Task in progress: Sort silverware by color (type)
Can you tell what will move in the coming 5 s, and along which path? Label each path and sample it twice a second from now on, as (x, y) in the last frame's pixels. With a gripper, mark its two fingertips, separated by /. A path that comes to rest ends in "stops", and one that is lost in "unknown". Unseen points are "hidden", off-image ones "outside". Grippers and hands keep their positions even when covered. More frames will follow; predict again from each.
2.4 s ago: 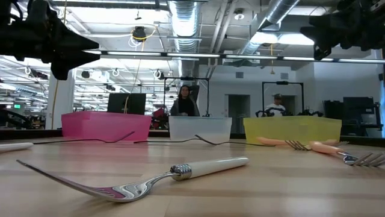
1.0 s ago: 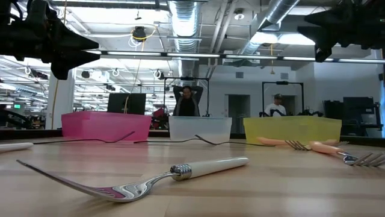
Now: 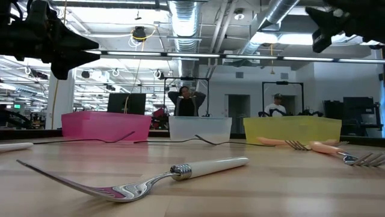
robot's left gripper: (99, 57)/(98, 47) (99, 54)/(99, 45) (99, 49)/(97, 37) (96, 4)/outside outside (116, 12)/outside (117, 13)/outside stops
robot's right gripper: outside/(304, 11) (305, 5)/(297, 17) outside/(298, 3) outside/(291, 7) (271, 9)/(266, 18) (295, 34)/(282, 46) outside/(365, 52) outside outside outside outside

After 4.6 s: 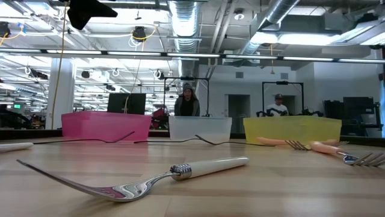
fork with pink handle: hidden hidden hidden hidden hidden (175, 33) (153, 44) (130, 61) (118, 74) (114, 87) (115, 100)
robot's left gripper: (117, 15)/(116, 1) (116, 17)/(115, 4) (115, 19)/(114, 6) (115, 19)/(114, 7) (115, 19)/(114, 7) (115, 19)/(114, 7) (115, 19)/(114, 7) (114, 18)/(112, 7) (114, 19)/(112, 8) stops
robot's right gripper: outside outside outside outside (320, 84)/(312, 85) (190, 35)/(190, 36) (152, 46)/(154, 46) (129, 51)/(131, 52) (113, 70)/(115, 70) (115, 75)/(117, 76) (112, 96)/(114, 96)

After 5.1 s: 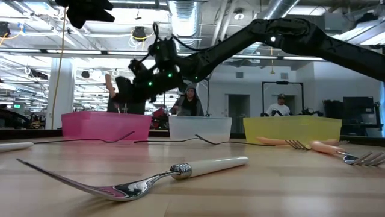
robot's left gripper: (114, 20)/(113, 10) (114, 20)/(113, 11) (114, 21)/(114, 12) (114, 20)/(114, 12) (114, 19)/(113, 9) (113, 19)/(113, 8) (113, 19)/(113, 8) (113, 19)/(113, 9) (113, 19)/(113, 9) (110, 33)/(109, 23) (105, 30)/(102, 16)
robot's right gripper: (112, 98)/(114, 99) (114, 101)/(117, 101) (114, 101)/(118, 102) (112, 101)/(120, 102) (118, 76)/(125, 78) (152, 36)/(156, 38) (224, 15)/(224, 19) outside (335, 4)/(334, 13) (335, 23)/(332, 36) (323, 0)/(311, 19)

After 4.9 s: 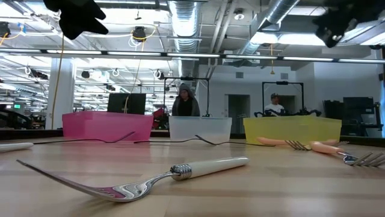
robot's left gripper: (107, 32)/(106, 19) (100, 26)/(95, 11) (108, 28)/(107, 18) stops
robot's right gripper: (324, 5)/(313, 23) (366, 8)/(341, 34) outside outside outside outside outside outside outside outside (368, 103)/(358, 103)

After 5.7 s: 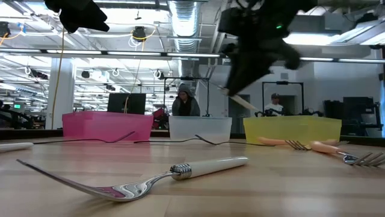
fork with white handle: (232, 96) (219, 91) (206, 86) (192, 81) (196, 91) (198, 99) (199, 104) (195, 110) (198, 122) (200, 124) (201, 125)
robot's right gripper: (230, 95)/(228, 93) (193, 73)/(193, 72) (193, 70)/(194, 70) (190, 82)/(190, 82) (195, 94)/(195, 94) (201, 104)/(201, 105) (200, 99)/(200, 99) (197, 112)/(197, 111) (198, 121)/(198, 121) (201, 123)/(201, 123) (201, 123)/(202, 123)

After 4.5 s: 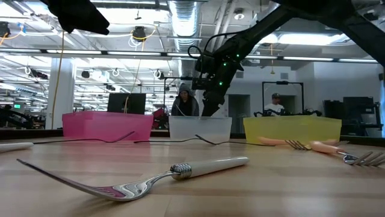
robot's left gripper: (108, 33)/(109, 26) (108, 33)/(109, 26) (108, 32)/(109, 26) (108, 33)/(109, 26) (108, 33)/(109, 26) (108, 33)/(109, 26) (106, 33)/(105, 25) (82, 61)/(68, 50) (29, 106)/outside (17, 124)/outside (17, 138)/outside
robot's right gripper: (201, 123)/(201, 123) (201, 123)/(202, 123) (203, 124)/(203, 124) (202, 124)/(203, 124) (202, 124)/(203, 124) (200, 114)/(201, 114) (223, 66)/(222, 68) (252, 21)/(247, 27) (275, 13)/(268, 21) (276, 22)/(269, 29) (276, 21)/(268, 29)

